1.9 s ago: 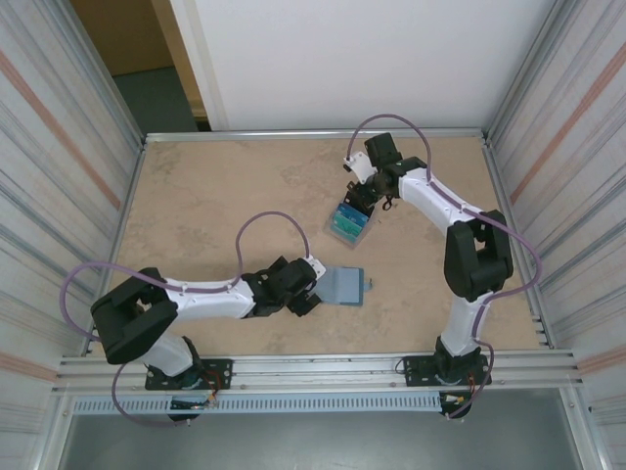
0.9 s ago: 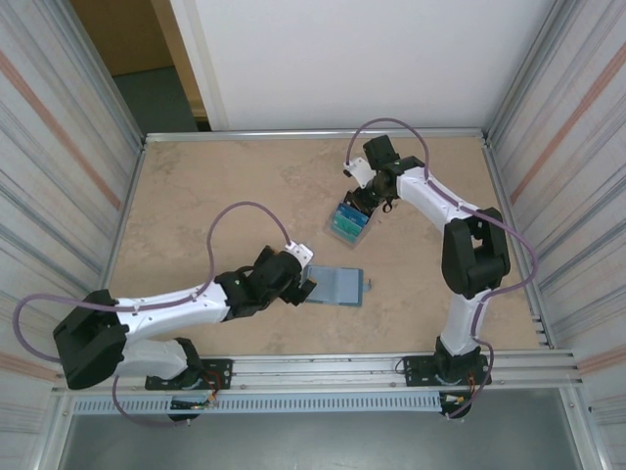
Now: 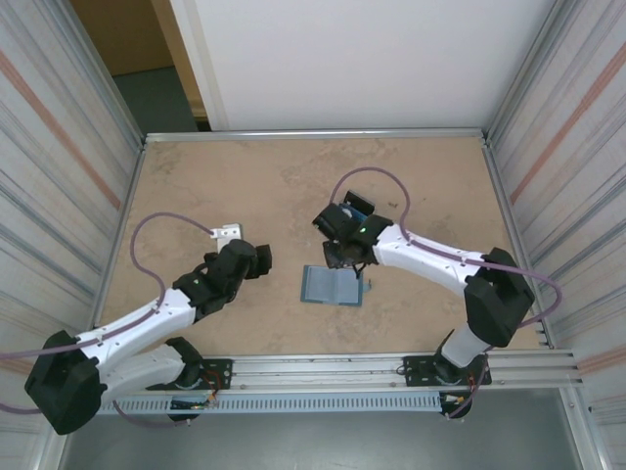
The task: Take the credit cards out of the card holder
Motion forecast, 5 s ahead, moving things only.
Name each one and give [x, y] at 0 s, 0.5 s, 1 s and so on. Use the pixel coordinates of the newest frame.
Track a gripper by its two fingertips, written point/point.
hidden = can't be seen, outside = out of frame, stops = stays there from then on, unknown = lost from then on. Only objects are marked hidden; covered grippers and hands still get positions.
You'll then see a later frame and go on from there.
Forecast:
robot's left gripper: [226, 251]/[261, 246] [221, 251]/[256, 245] [220, 252]/[255, 244] [222, 253]/[257, 246] [225, 253]/[260, 248] [236, 252]/[271, 250] [236, 250]/[272, 248] [247, 253]/[283, 256] [266, 269]/[299, 280] [282, 281]/[313, 297] [282, 281]/[315, 293]
robot's right gripper: [331, 257]/[343, 254] [307, 292]/[325, 289] [305, 294]/[325, 291] [309, 293]/[324, 291] [319, 292]/[325, 291] [323, 298]/[332, 295] [333, 289]/[345, 286] [351, 285]/[361, 284] [356, 273]/[366, 273] [351, 278]/[359, 279] [341, 279]/[346, 279]

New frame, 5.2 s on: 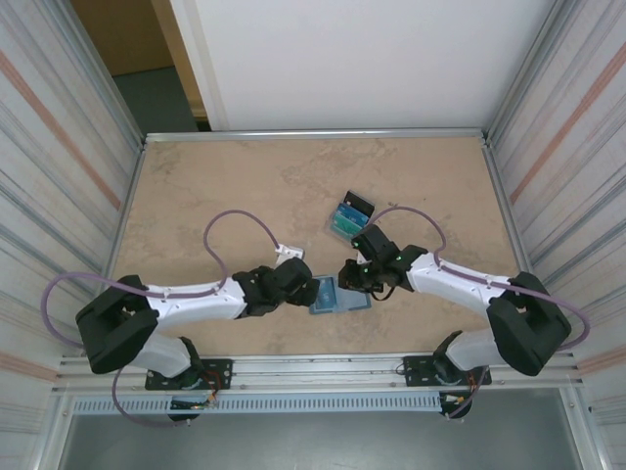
robot's right gripper: [339, 283]/[343, 284] [333, 286]/[336, 287] [332, 289]/[335, 290] [331, 289]/[333, 290] [331, 289]/[333, 290] [331, 290]/[334, 291] [330, 291]/[332, 292] [327, 289]/[328, 289] [325, 290]/[326, 291] [332, 291]/[334, 291] [337, 292]/[338, 292]

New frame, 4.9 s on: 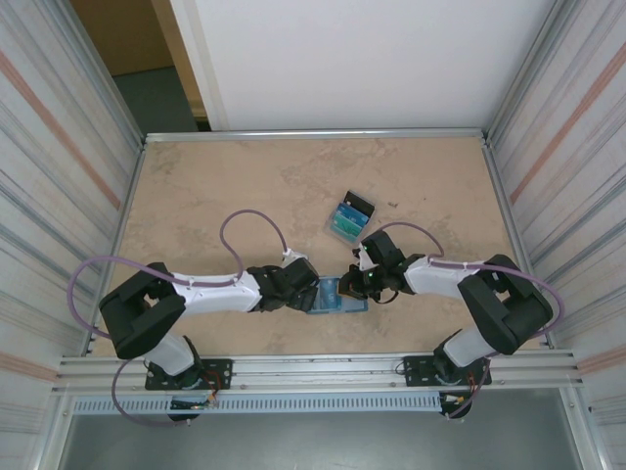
blue credit card: [328, 293] [328, 293] [329, 292] [335, 291] [337, 290] [338, 291] [338, 290] [338, 290] [352, 278] [359, 224] [358, 212]
robot's left gripper: [276, 279]/[308, 290] [282, 271]/[315, 283] [285, 271]/[317, 284] [284, 269]/[316, 283] [295, 260]/[327, 276] [298, 266]/[328, 283] [299, 270]/[328, 287] [299, 270]/[328, 287] [294, 270]/[325, 286] [285, 257]/[317, 271] [273, 250]/[307, 262]
robot's right gripper: [337, 292]/[338, 292] [337, 291]/[338, 292] [337, 291]/[338, 291] [343, 287]/[343, 287] [343, 287]/[344, 287] [344, 289]/[346, 290] [340, 287]/[343, 288] [339, 287]/[340, 287] [353, 276]/[353, 276] [364, 219]/[364, 219] [357, 202]/[358, 202]

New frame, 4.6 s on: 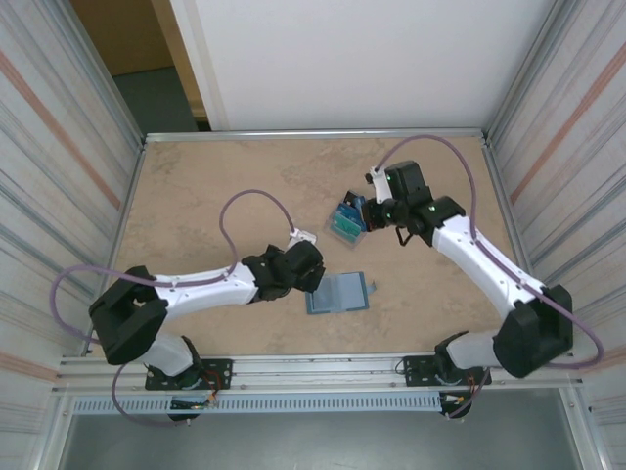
robot's left gripper: [282, 252]/[315, 266] [270, 251]/[304, 262] [265, 252]/[300, 261] [261, 252]/[296, 260] [257, 250]/[293, 256] [238, 252]/[274, 250] [230, 260]/[265, 255] stops
robot's right gripper: [363, 209]/[363, 209] [355, 202]/[356, 201] [351, 203]/[351, 202] [349, 211]/[352, 208] [356, 200]/[362, 197] [334, 253]/[344, 250] [309, 296]/[326, 292] [311, 302]/[328, 297] stops

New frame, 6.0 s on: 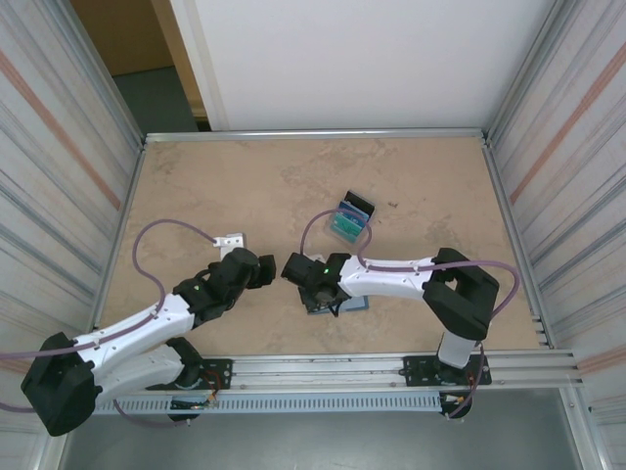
robot's left gripper: [232, 262]/[266, 257] [232, 262]/[266, 257] [233, 261]/[267, 256] [249, 255]/[285, 256] [257, 254]/[292, 257] [269, 263]/[303, 271] [278, 273]/[312, 283] [278, 279]/[311, 288] stops
robot's right gripper: [310, 302]/[320, 299] [309, 305]/[322, 301] [316, 302]/[322, 301] [321, 298]/[326, 297] [335, 291]/[344, 290] [356, 284]/[363, 285] [348, 277]/[352, 278] [335, 287]/[338, 288] [331, 288]/[334, 289] stops

